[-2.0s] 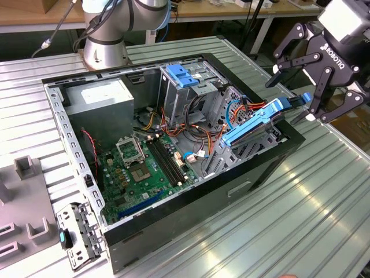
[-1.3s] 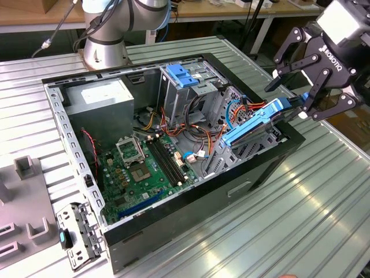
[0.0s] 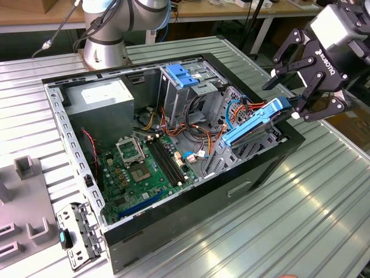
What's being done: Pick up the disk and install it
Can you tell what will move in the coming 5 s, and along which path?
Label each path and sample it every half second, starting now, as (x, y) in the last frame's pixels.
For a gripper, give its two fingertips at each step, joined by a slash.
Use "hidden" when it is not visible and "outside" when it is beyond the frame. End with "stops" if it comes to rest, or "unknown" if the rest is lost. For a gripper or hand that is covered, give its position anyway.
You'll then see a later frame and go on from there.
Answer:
hard disk in blue caddy: (263, 120) (255, 124) (238, 145) (235, 149) stops
gripper: (268, 88)/(281, 116) (267, 90)/(276, 111) (268, 97)/(273, 106) (264, 100)/(268, 108) (263, 107)/(263, 107) (262, 110)/(262, 110) (258, 108)/(258, 108) (254, 108)/(254, 108) (254, 112)/(254, 112) (252, 117)/(253, 117) (252, 117)/(252, 118)

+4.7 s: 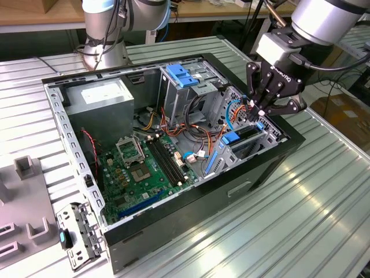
gripper: (252, 117)/(252, 118) (252, 118)/(252, 118) (252, 118)/(252, 118) (253, 117)/(253, 118) (256, 116)/(256, 116) (259, 114)/(259, 115) (259, 115)/(259, 115) (259, 114)/(260, 114) (260, 113)/(260, 113) (260, 113)/(260, 113) (263, 111)/(264, 112)

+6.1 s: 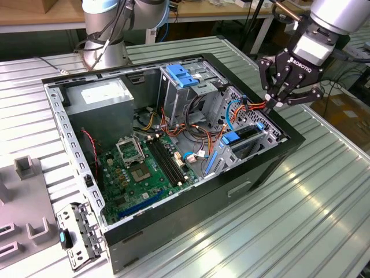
gripper: (267, 109)/(267, 110) (268, 108)/(269, 108) (269, 106)/(270, 106) (270, 104)/(270, 104) (270, 102)/(270, 103) (270, 102)/(270, 102) (269, 102)/(272, 104) (269, 100)/(276, 103) (265, 99)/(274, 103) stops

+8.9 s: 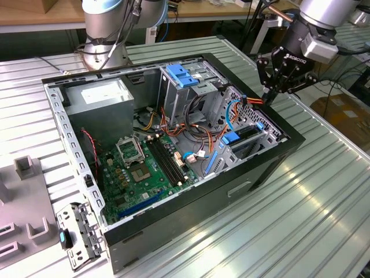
gripper: (265, 100)/(268, 101) (265, 100)/(267, 101) (264, 100)/(267, 102) (264, 101)/(266, 102) (263, 101)/(266, 102) (263, 101)/(265, 103) (262, 102)/(264, 103) (260, 102)/(263, 104) (255, 104)/(258, 106) stops

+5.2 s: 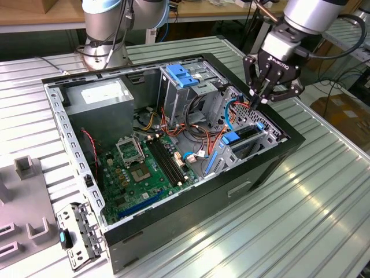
red and orange power cable: (238, 107) (237, 108) (236, 109) (235, 110) (235, 110) (235, 111) (236, 111) stops
gripper: (253, 105)/(255, 107) (253, 105)/(255, 107) (252, 107)/(254, 109) (248, 111)/(250, 112) (248, 112)/(250, 114) (249, 113)/(251, 115) (252, 116)/(254, 118) (251, 118)/(253, 120) (251, 121)/(254, 123) stops

